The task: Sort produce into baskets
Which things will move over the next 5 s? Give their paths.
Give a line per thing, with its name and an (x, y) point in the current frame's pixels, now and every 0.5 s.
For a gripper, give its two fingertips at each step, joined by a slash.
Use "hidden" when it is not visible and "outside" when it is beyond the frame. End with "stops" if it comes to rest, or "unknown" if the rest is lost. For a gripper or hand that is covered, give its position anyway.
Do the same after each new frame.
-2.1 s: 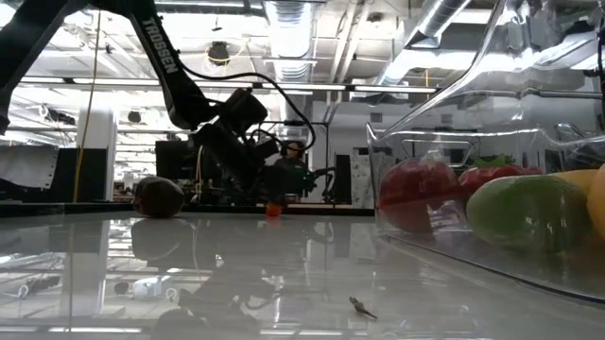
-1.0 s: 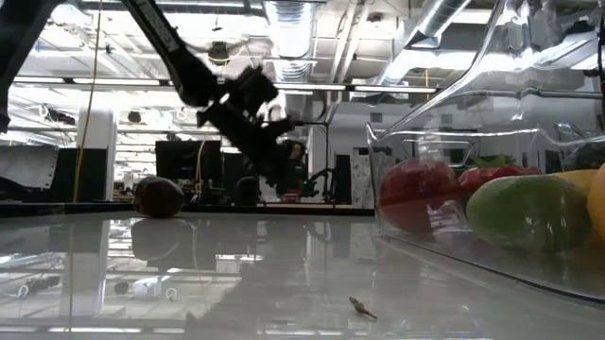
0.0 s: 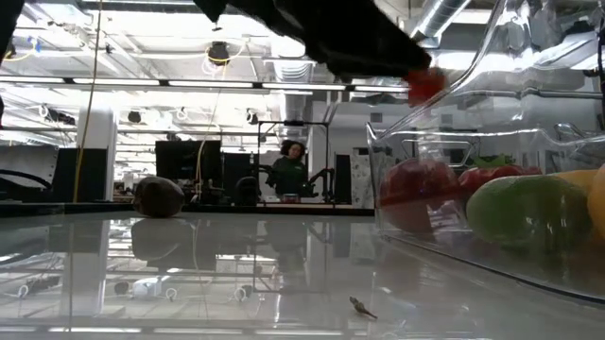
red strawberry: (425, 86) (435, 170) (441, 220) (441, 220) (441, 220) (441, 220) (441, 220) (441, 220) (436, 220) (416, 220) (416, 220)
brown kiwi: (159, 197) (159, 197) (159, 197) (159, 197) (167, 193) (188, 181) (264, 134) (383, 92) (438, 107) (474, 158) (483, 161)
robot's left gripper: (423, 77)/(425, 69) (349, 64)/(347, 58) (204, 117)/(206, 118) (175, 151)/(188, 161) (158, 191)/(172, 197) (170, 196)/(179, 196) (246, 143)/(251, 126) (384, 95)/(394, 74) (428, 111)/(442, 82) (384, 72)/(390, 51) (293, 75)/(294, 58)
robot's right gripper: outside outside outside outside outside outside outside outside outside outside outside/(514, 35)

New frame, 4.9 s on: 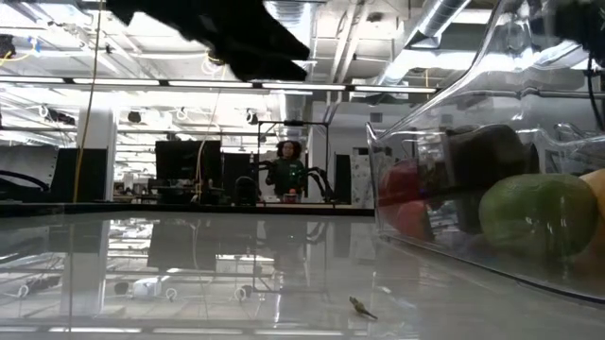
robot's left gripper: (309, 76)/(311, 60) (263, 89)/(260, 76) (268, 81)/(269, 69) (265, 88)/(263, 85) (264, 91)/(259, 92) (263, 93)/(258, 96) (262, 94)/(258, 98) (261, 96)/(257, 100) (257, 104)/(253, 105) (257, 103)/(248, 97) (216, 68)/(206, 50)
robot's right gripper: outside/(516, 23) (514, 35)/(517, 78) (507, 105)/(544, 133) (493, 172)/(545, 184) (513, 198)/(558, 196) (530, 216)/(561, 214) (528, 217)/(542, 217) (509, 130)/(523, 132) outside outside (494, 59)/(494, 96)

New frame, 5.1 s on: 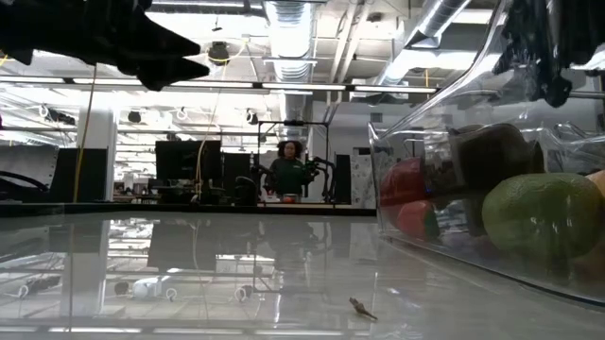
robot's left gripper: (210, 70)/(201, 52) (195, 87)/(190, 68) (182, 102)/(176, 86) (173, 108)/(162, 93) (164, 93)/(148, 75) stops
robot's right gripper: (491, 69)/(489, 102) (498, 30)/(484, 60) (494, 32)/(481, 57) (498, 52)/(480, 77) (494, 55)/(480, 79) (491, 64)/(478, 95) stops

